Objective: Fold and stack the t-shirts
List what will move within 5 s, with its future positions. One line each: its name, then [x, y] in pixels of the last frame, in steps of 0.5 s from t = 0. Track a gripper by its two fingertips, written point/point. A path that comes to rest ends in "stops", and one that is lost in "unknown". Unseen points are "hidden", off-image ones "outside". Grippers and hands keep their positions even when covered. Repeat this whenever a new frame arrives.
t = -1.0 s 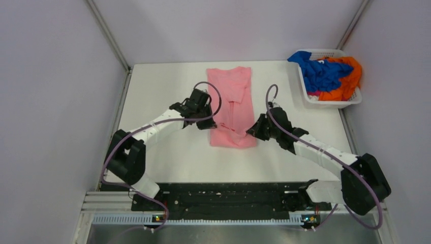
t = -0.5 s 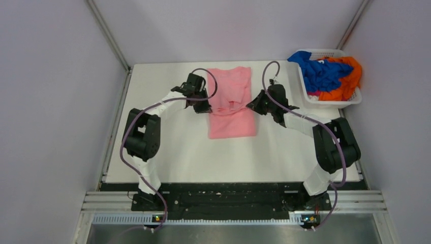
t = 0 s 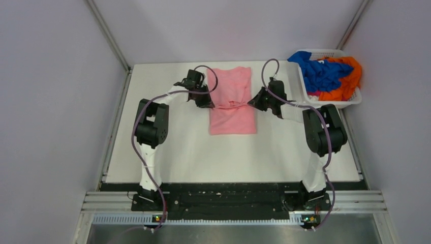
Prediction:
pink t-shirt: [231, 101] [231, 101] [231, 101] [231, 101] [231, 102] [232, 118] [231, 125] [231, 121] [231, 115] stops
robot's left gripper: [213, 107]/[214, 106] [204, 109]/[218, 103] [205, 131]/[216, 126] [210, 132]/[215, 130] [216, 134]/[216, 134] [213, 147]/[213, 147] [209, 155]/[209, 155] [207, 119]/[207, 119] [207, 96]/[207, 96] [209, 95]/[209, 95] [200, 95]/[214, 87]
robot's right gripper: [248, 103]/[249, 103] [243, 99]/[256, 105] [248, 123]/[262, 128] [248, 127]/[258, 131] [250, 130]/[256, 131] [256, 147]/[256, 147] [258, 154]/[258, 154] [256, 115]/[256, 115] [253, 95]/[253, 95] [252, 93]/[252, 93] [245, 85]/[259, 91]

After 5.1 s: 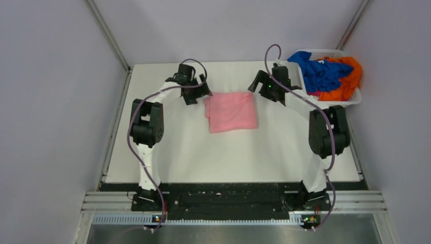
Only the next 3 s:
pink t-shirt: [232, 112] [232, 112] [224, 109] [200, 102] [160, 91] [151, 89] [148, 88]
robot's left gripper: [198, 102]/[212, 95] [202, 114]/[215, 108] [214, 111]/[214, 111] [178, 100]/[178, 100] [138, 86]/[138, 86] [120, 84]/[136, 80] [143, 83]/[161, 76]
robot's right gripper: [249, 89]/[264, 95] [266, 110]/[283, 116] [280, 115]/[299, 121] [284, 119]/[304, 125] [289, 119]/[310, 125] [288, 118]/[308, 125] [280, 117]/[298, 124]

